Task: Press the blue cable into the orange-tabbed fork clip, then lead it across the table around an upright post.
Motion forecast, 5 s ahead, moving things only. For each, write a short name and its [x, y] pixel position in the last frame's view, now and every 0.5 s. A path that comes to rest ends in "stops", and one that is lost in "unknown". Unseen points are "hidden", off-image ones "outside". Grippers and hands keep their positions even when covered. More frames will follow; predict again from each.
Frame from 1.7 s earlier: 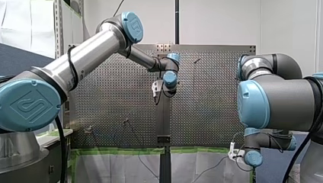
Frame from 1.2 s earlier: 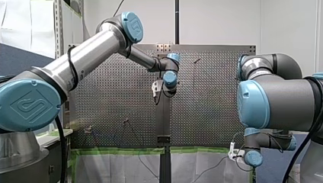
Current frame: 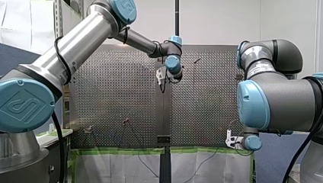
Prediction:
blue cable: [156, 155] [157, 155] [157, 155] [157, 155] [157, 155] [157, 155] [157, 155] [156, 154] [156, 153] [155, 149] [156, 143]
robot's left gripper: [179, 76] [179, 60] [181, 59] [185, 54] [187, 48] [184, 49] [180, 49] [179, 48] [182, 44] stops
robot's right gripper: [240, 144] [239, 144] [239, 147] [239, 148] [239, 148] [238, 147] [238, 147] [237, 146] [236, 142] [232, 132] [232, 121]

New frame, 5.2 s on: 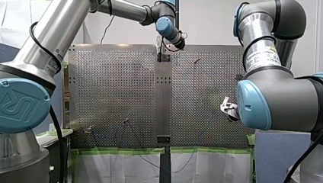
blue cable: [156, 140] [158, 135] [159, 129] [159, 122] [158, 117] [157, 115] [157, 113] [155, 112] [153, 111] stops
robot's left gripper: [183, 45] [183, 46] [182, 47] [182, 47] [182, 47] [183, 52] [185, 55] [194, 46] [197, 48] [201, 53] [202, 45]
robot's right gripper: [231, 117] [231, 110] [232, 98] [230, 82] [231, 68] [232, 55] [233, 40] [231, 40] [227, 41] [224, 40] [220, 38]

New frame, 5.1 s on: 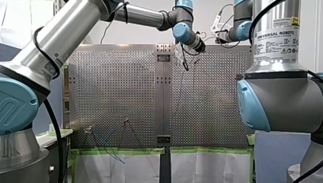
robot's left gripper: [202, 48] [199, 47] [198, 51] [195, 49] [196, 49] [195, 49] [192, 48] [192, 46] [191, 53] [190, 55] [188, 60]
robot's right gripper: [220, 38] [219, 37] [219, 36] [219, 37] [219, 37] [219, 37] [219, 36] [220, 36] [221, 40] [222, 43] [221, 45]

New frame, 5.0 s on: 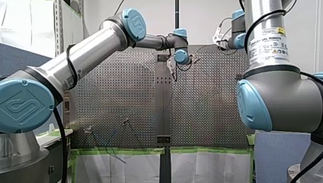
blue cable: [149, 110] [150, 110] [151, 110] [152, 109] [154, 106] [155, 104] [158, 102] [161, 101] [164, 101] [166, 101] [167, 102]
robot's left gripper: [188, 60] [188, 67] [186, 68] [183, 71] stops
robot's right gripper: [221, 45] [221, 53] [222, 71] [222, 80] [224, 91] [225, 103] [229, 114] [234, 120] [239, 125] [241, 129] [241, 137]

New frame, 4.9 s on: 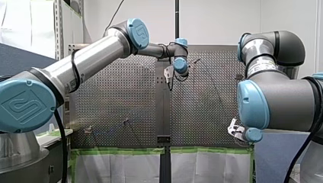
robot's left gripper: [185, 73] [185, 77] [185, 80] [186, 81] [180, 76] [183, 74] [193, 65] [192, 54] [194, 52] [195, 55] [193, 57]
robot's right gripper: [241, 136] [244, 139] [245, 140] [245, 140] [245, 140] [245, 140] [246, 141] [246, 139] stops

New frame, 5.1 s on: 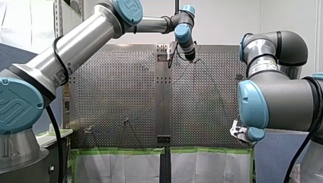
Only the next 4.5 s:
robot's left gripper: [192, 57] [191, 57] [191, 57] [197, 44] [186, 36] [173, 28] [159, 19] [137, 12] [117, 13] [115, 10]

